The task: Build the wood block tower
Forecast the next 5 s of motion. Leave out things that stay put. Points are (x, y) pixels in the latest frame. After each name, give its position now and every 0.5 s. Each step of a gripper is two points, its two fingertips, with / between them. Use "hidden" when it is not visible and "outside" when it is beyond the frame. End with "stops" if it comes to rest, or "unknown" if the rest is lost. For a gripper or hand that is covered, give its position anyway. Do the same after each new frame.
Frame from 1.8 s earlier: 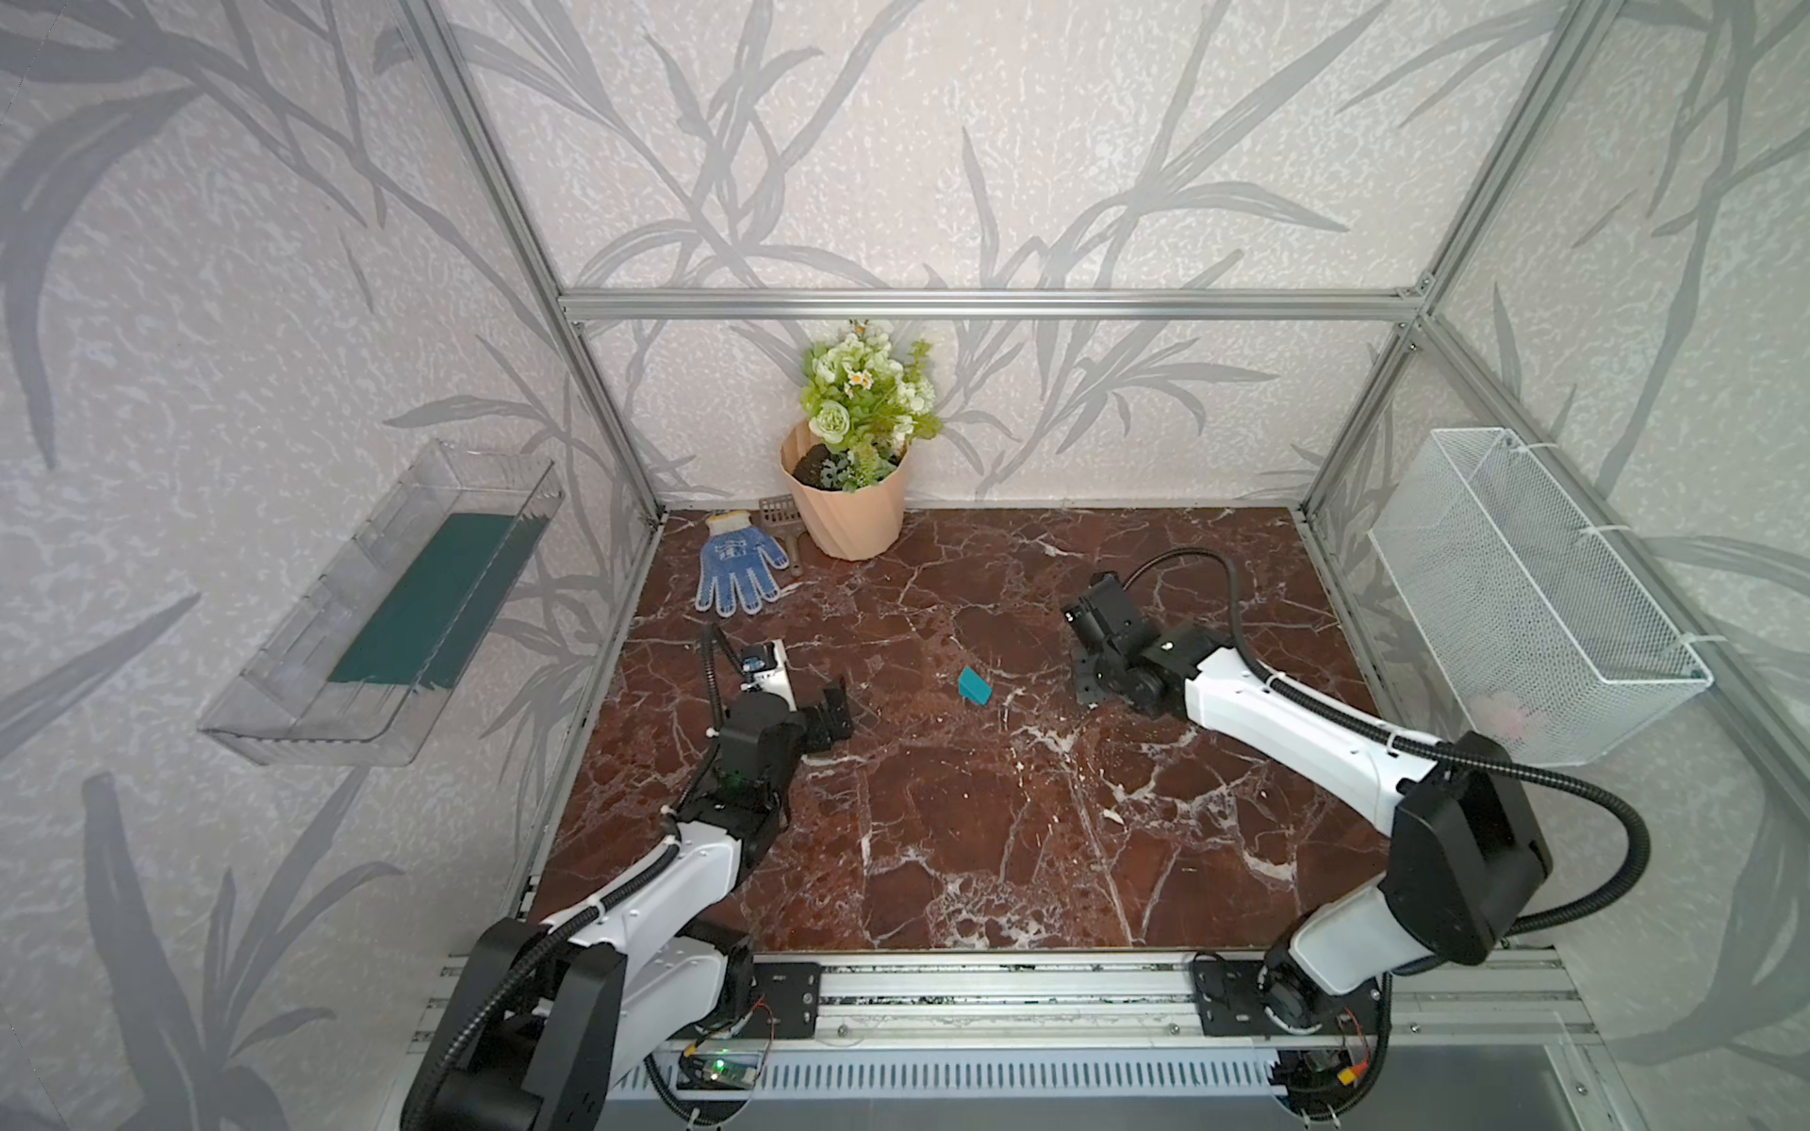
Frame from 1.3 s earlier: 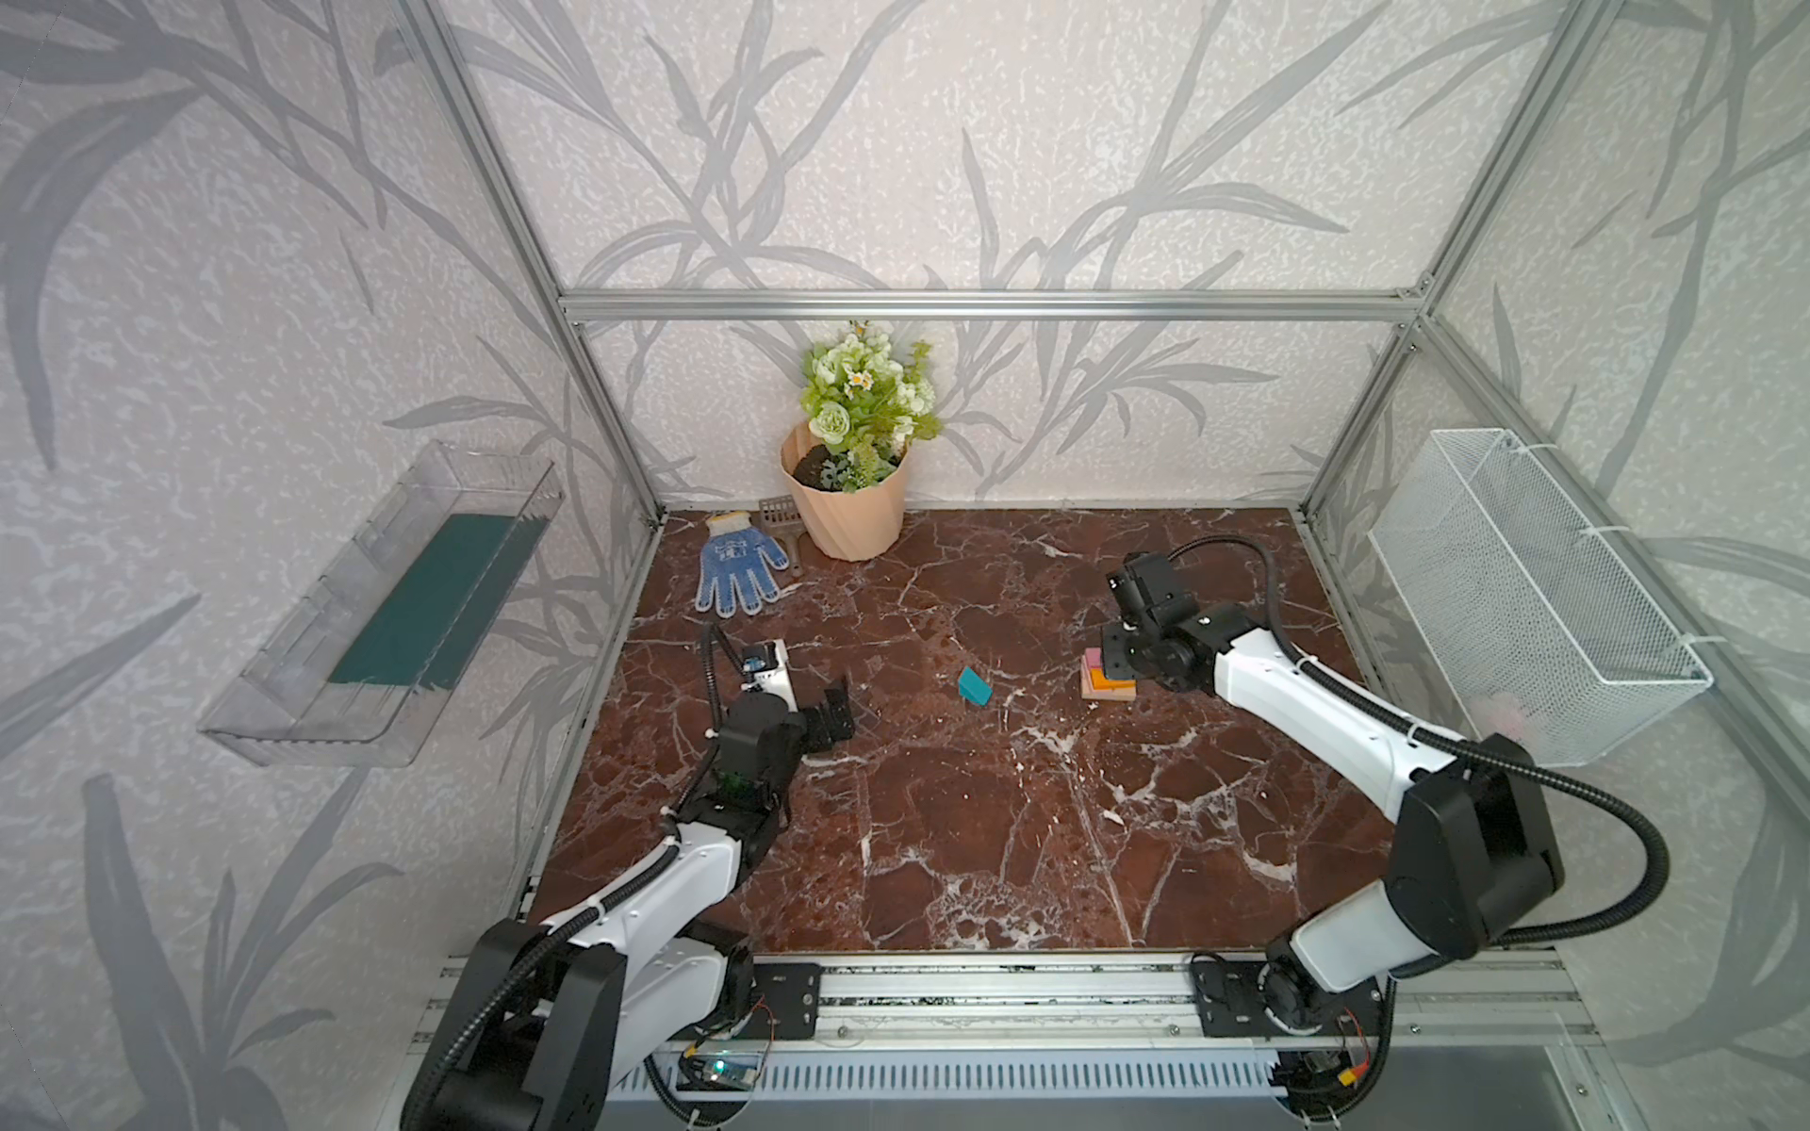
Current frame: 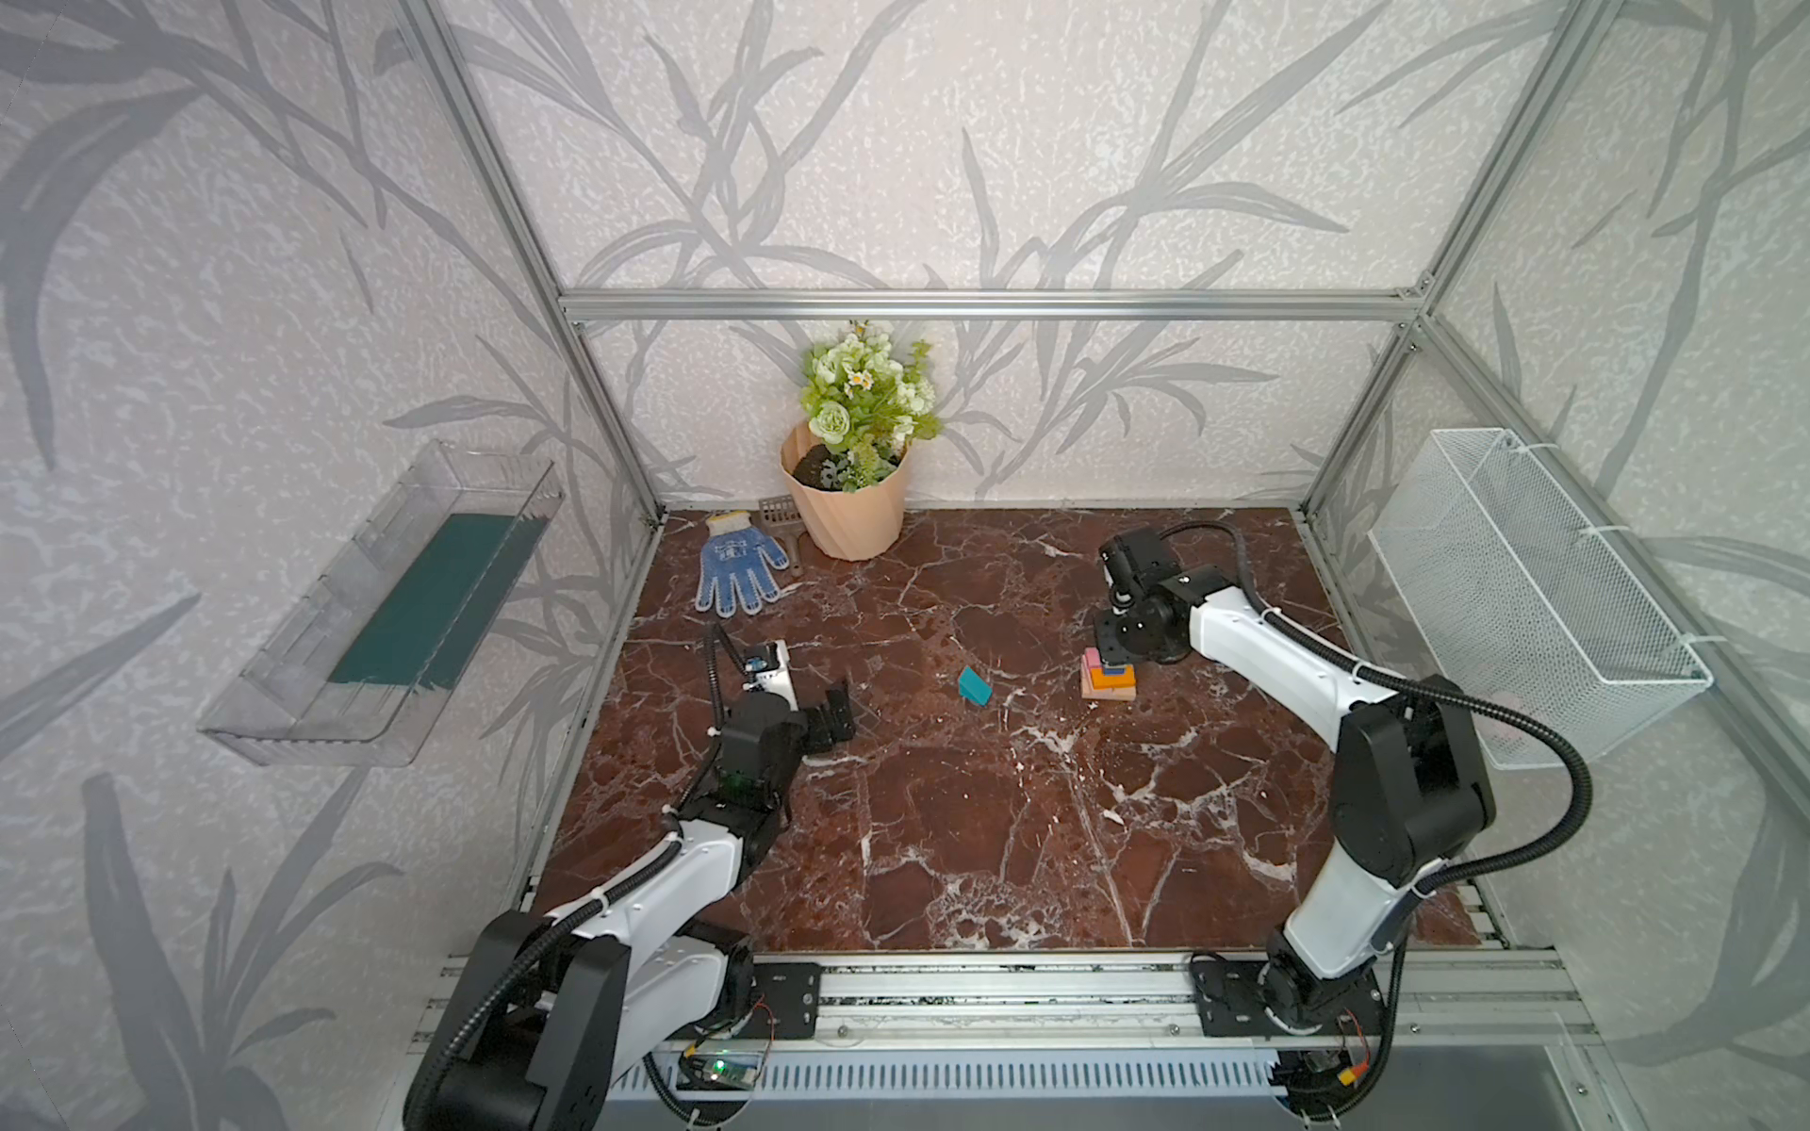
robot's right gripper: (1110, 647)/(1130, 645) (1109, 647)/(1129, 645) (1110, 648)/(1130, 646) (1103, 648)/(1137, 646) (1106, 649)/(1135, 647) (1106, 653)/(1134, 652) (1107, 653)/(1129, 653) (1103, 653)/(1131, 652) (1103, 648)/(1146, 646) (1039, 656)/(1092, 636) (949, 687)/(989, 663)

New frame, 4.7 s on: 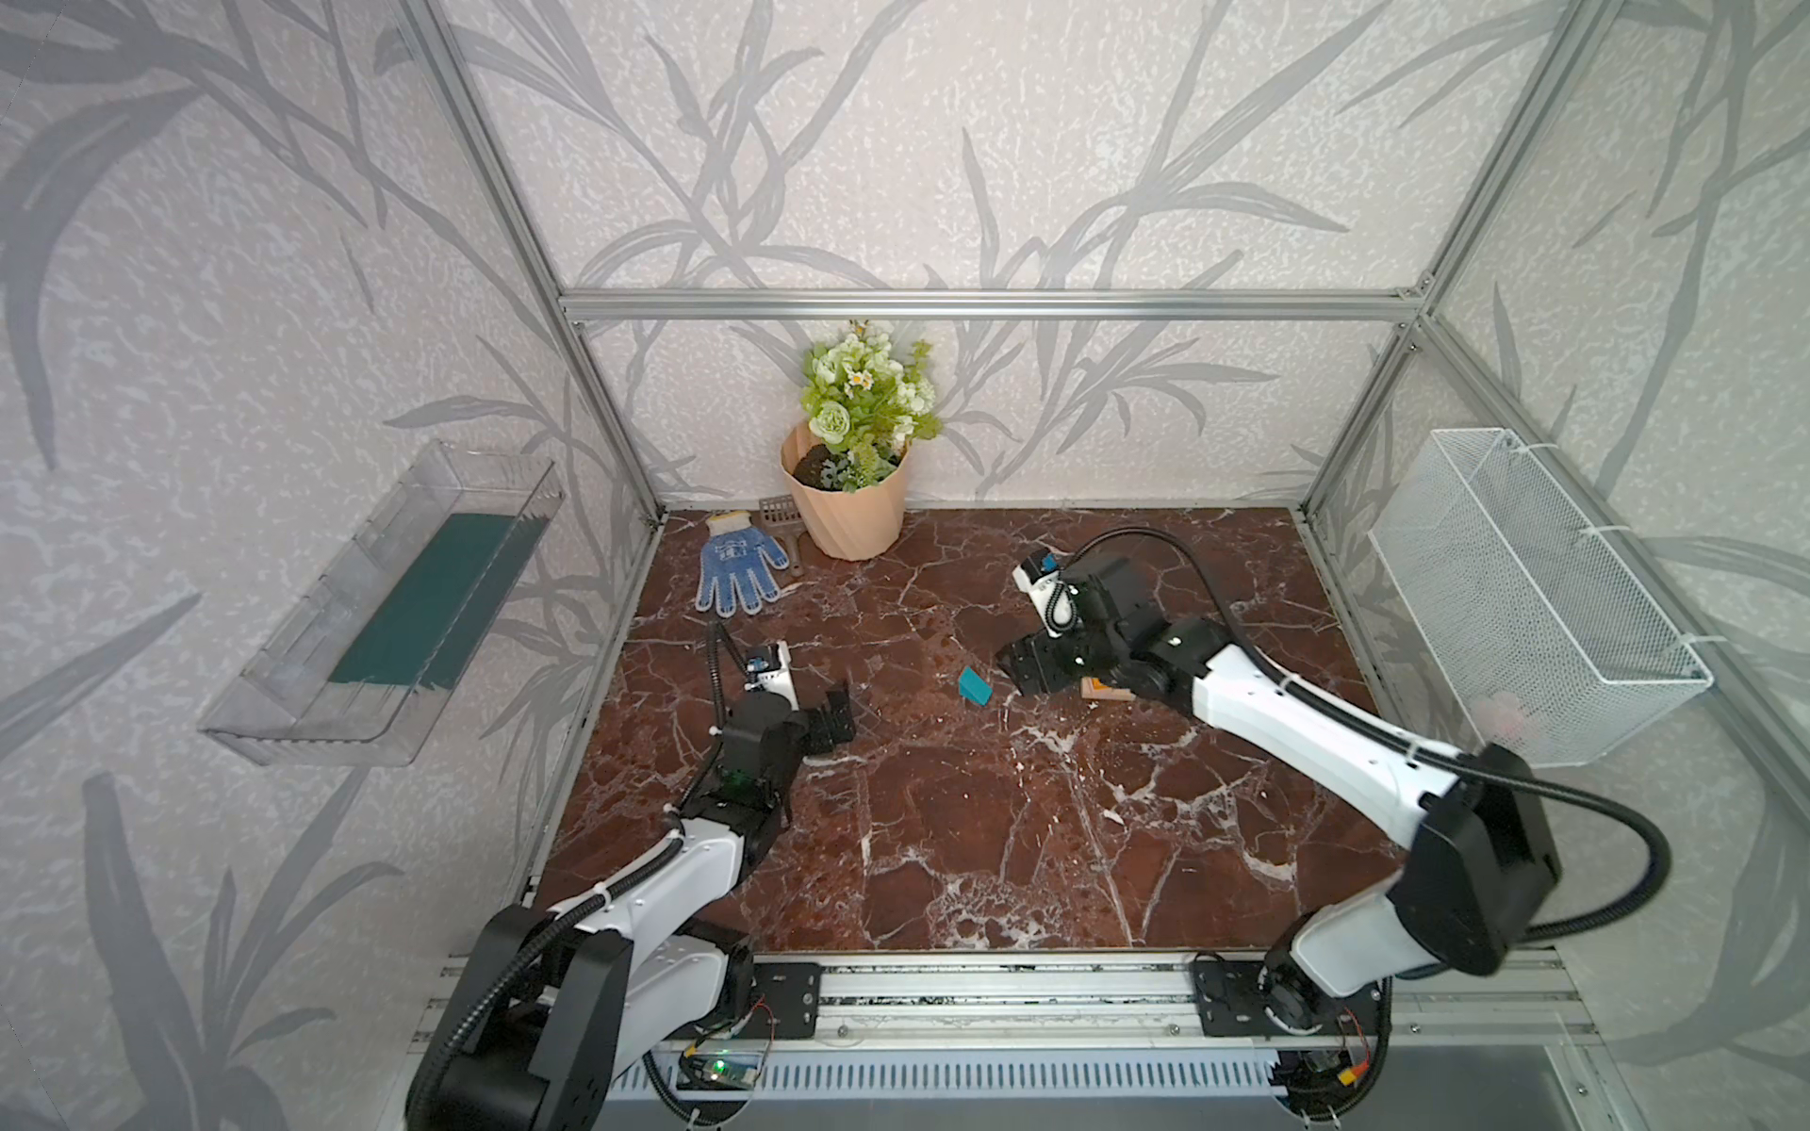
teal wood block: (973, 687) hidden hidden hidden hidden (998, 693) hidden hidden hidden (1137, 631) (1125, 634)
robot's right gripper: (995, 663)/(1043, 638) (954, 708)/(991, 684) (954, 700)/(984, 679) (959, 692)/(981, 676) (968, 688)/(984, 678) (988, 674)/(1006, 666) (1055, 642)/(1076, 637) (1140, 625)/(1162, 626) (1149, 613)/(1171, 615) (1123, 619)/(1143, 620) (1110, 629)/(1131, 629)

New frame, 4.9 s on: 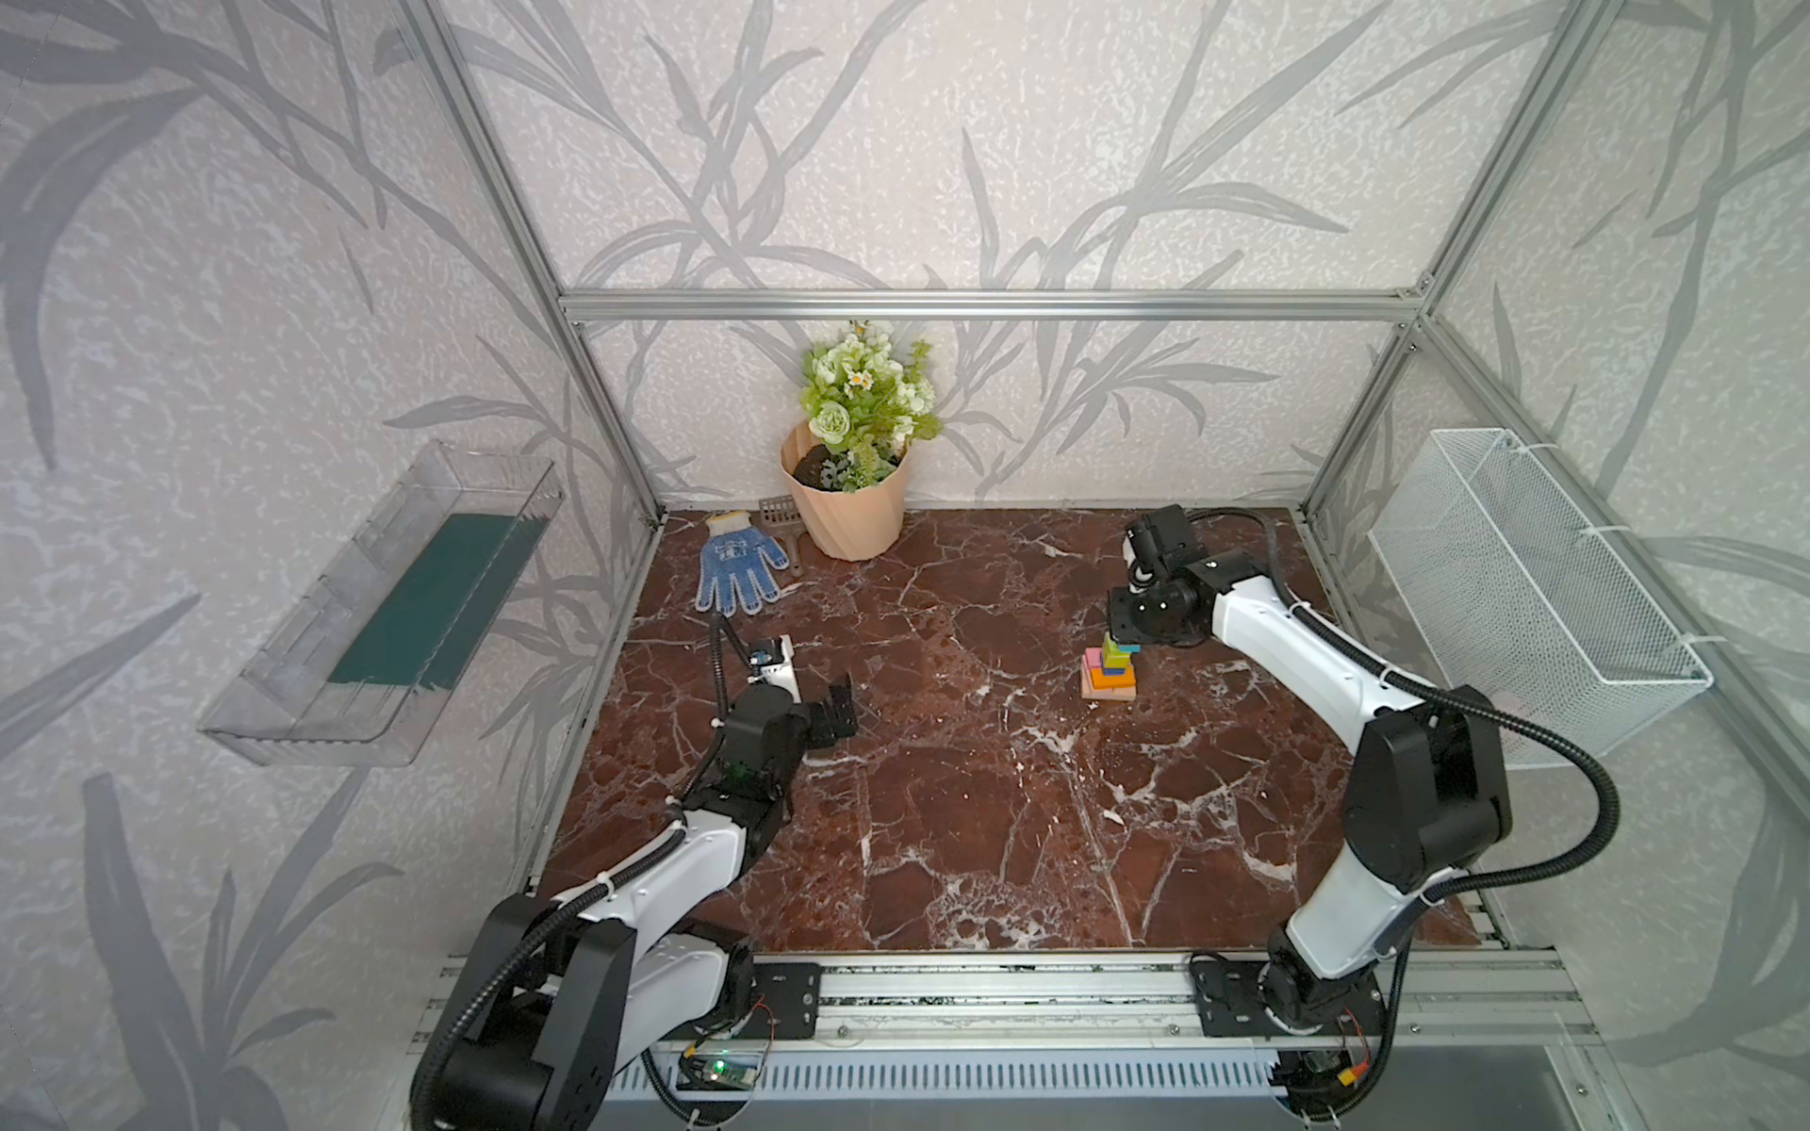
robot's left gripper: (784, 682)/(849, 675) (785, 682)/(850, 676) (785, 682)/(851, 676) (785, 682)/(851, 676) (785, 682)/(851, 676) (785, 682)/(851, 676) (785, 682)/(851, 676) (764, 680)/(832, 668) (709, 657)/(779, 639) stops
robot's right gripper: (1114, 627)/(1135, 627) (1111, 630)/(1132, 630) (1110, 635)/(1130, 634) (1109, 635)/(1130, 634) (1107, 633)/(1127, 632) (1102, 634)/(1132, 633) (1095, 631)/(1147, 629) (1161, 598)/(1240, 604) (1228, 676)/(1303, 694) (1196, 661)/(1266, 670) (1169, 664)/(1235, 662)

